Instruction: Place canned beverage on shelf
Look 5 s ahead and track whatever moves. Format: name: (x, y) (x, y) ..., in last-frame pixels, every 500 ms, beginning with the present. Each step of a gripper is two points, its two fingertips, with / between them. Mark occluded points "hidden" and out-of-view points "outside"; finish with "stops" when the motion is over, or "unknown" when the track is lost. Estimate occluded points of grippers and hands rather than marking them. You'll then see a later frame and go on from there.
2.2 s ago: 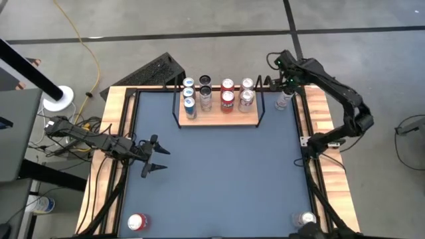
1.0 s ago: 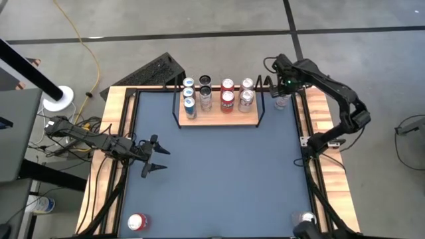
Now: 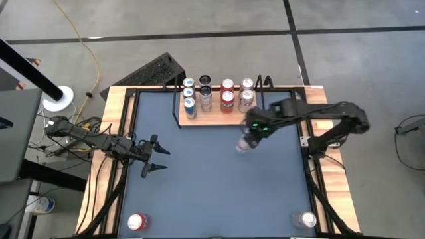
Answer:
white can with black top: (246, 142) (211, 119) (209, 113) (209, 112) (209, 112) (209, 112) (209, 112) (209, 112) (209, 111) stops
robot's right gripper: (251, 136)/(258, 130) (214, 114)/(220, 107) (212, 111)/(218, 104) (208, 112)/(217, 101) (209, 107)/(219, 95) (225, 111)/(232, 97) (221, 133)/(224, 123) (218, 118)/(218, 118) (212, 120)/(212, 120) (211, 120)/(211, 120) (209, 118)/(209, 118)

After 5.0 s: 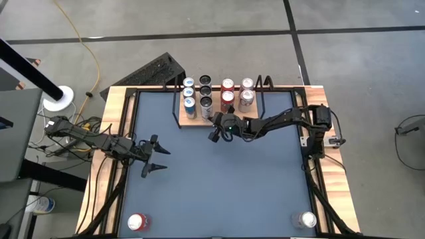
robot's right gripper: (209, 118)/(209, 118) (205, 116)/(205, 116) (207, 137)/(207, 137) (244, 174)/(244, 174) (251, 189)/(251, 189) (253, 208)/(253, 208) (259, 224)/(259, 224) (284, 218)/(285, 218) (294, 220)/(303, 210) (307, 225)/(319, 209) (302, 229)/(313, 214)

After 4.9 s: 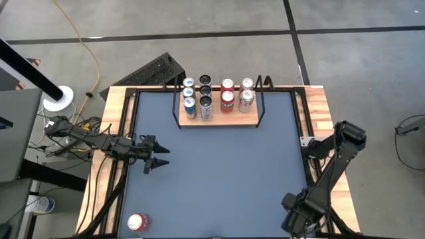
robot's left gripper: (171, 152)/(169, 162) (170, 152)/(169, 162) (170, 152)/(169, 162) (170, 153)/(169, 163) (170, 153)/(169, 164) (170, 157)/(168, 167) (170, 157)/(167, 168) (170, 158)/(167, 169) (170, 158)/(167, 168) (162, 176)/(153, 188) (154, 214)/(145, 232)
robot's right gripper: (302, 228)/(314, 213) (306, 232)/(317, 217) (306, 229)/(314, 218) (282, 193)/(288, 181) (252, 158)/(258, 149) (265, 157)/(272, 148) (268, 156)/(276, 147) (266, 156)/(275, 145) (263, 155)/(272, 142) (254, 154)/(261, 139) (253, 155)/(259, 140)

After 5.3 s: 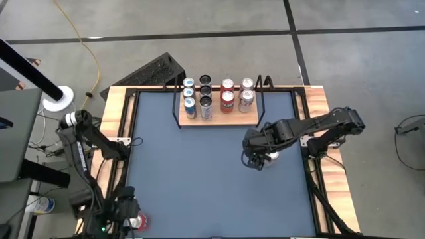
red soda can: (138, 222) (138, 222) (139, 226) (140, 220) (145, 208) (152, 196) (155, 195) (159, 194) (163, 194) (192, 173) (205, 164)
robot's left gripper: (143, 212)/(139, 230) (139, 212)/(137, 229) (141, 215)/(139, 232) (143, 210)/(141, 226) (142, 193)/(141, 209) (146, 187)/(148, 203) (152, 190)/(159, 200) (154, 187)/(162, 196) (163, 181)/(168, 192) (196, 161)/(198, 174) (205, 154)/(207, 167)
robot's right gripper: (252, 156)/(259, 141) (251, 158)/(258, 143) (251, 158)/(257, 143) (251, 158)/(257, 143) (251, 160)/(257, 145) (250, 160)/(257, 144) (251, 163)/(258, 148) (253, 170)/(258, 153) (238, 180)/(243, 164) (224, 181)/(230, 165) (219, 161)/(227, 147)

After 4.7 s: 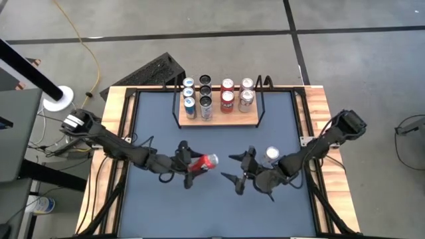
red soda can: (203, 164) (206, 164) (207, 165) (208, 166) (209, 166) (211, 167) (215, 167) stops
robot's left gripper: (205, 157)/(207, 170) (206, 155)/(209, 168) (209, 157)/(212, 169) (209, 157)/(212, 170) (209, 158)/(212, 170) (211, 158)/(213, 170) (217, 160)/(219, 173) (216, 160)/(218, 174) (215, 162)/(217, 178) (205, 160)/(206, 176) (178, 163)/(178, 179)
robot's right gripper: (222, 172)/(229, 157) (215, 158)/(223, 145) (213, 156)/(221, 145) (212, 158)/(221, 147) (212, 159)/(221, 147) (213, 161)/(220, 149) (214, 163)/(221, 150) (214, 164)/(221, 151) (216, 159)/(222, 145) (229, 154)/(232, 137) (229, 170)/(231, 153)

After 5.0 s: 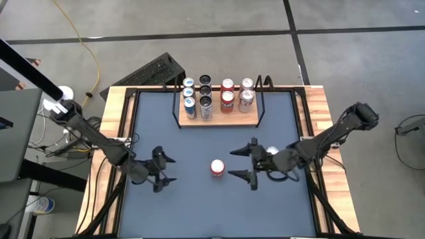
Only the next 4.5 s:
red soda can: (217, 168) (217, 168) (217, 168) (217, 168) (219, 156) (222, 140) (224, 125) (227, 117) (228, 114) (228, 112)
robot's left gripper: (178, 163)/(178, 179) (172, 159)/(173, 175) (172, 160)/(171, 176) stops
robot's right gripper: (229, 170)/(231, 153) (217, 174)/(220, 156) (213, 170)/(218, 154) (212, 173)/(217, 158) (214, 173)/(218, 159) (218, 158)/(221, 148) (219, 128)/(223, 118) (224, 118)/(229, 109) (224, 115)/(229, 107) (225, 113)/(230, 105)

